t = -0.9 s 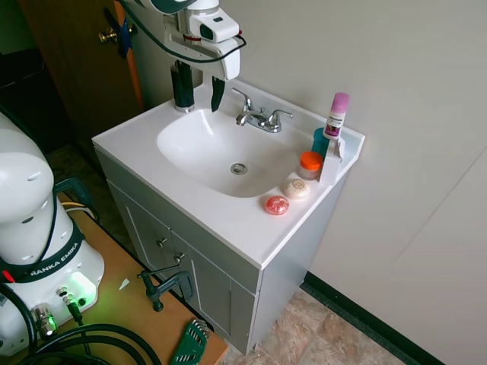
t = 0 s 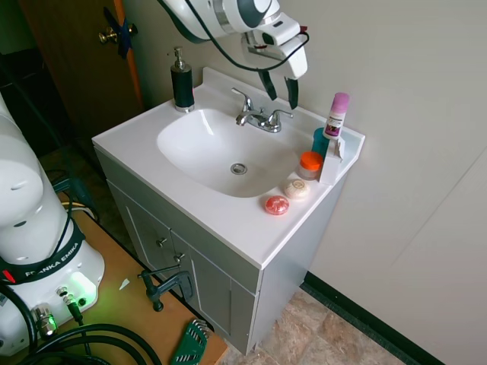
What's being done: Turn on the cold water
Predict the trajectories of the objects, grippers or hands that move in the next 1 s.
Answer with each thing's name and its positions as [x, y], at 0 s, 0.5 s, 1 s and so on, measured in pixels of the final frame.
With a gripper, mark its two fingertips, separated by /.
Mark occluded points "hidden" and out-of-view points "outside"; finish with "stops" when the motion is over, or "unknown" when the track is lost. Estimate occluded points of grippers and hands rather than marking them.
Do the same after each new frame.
robot gripper: [274, 100]/[294, 109] [291, 110]/[311, 118] [271, 122]/[288, 132]

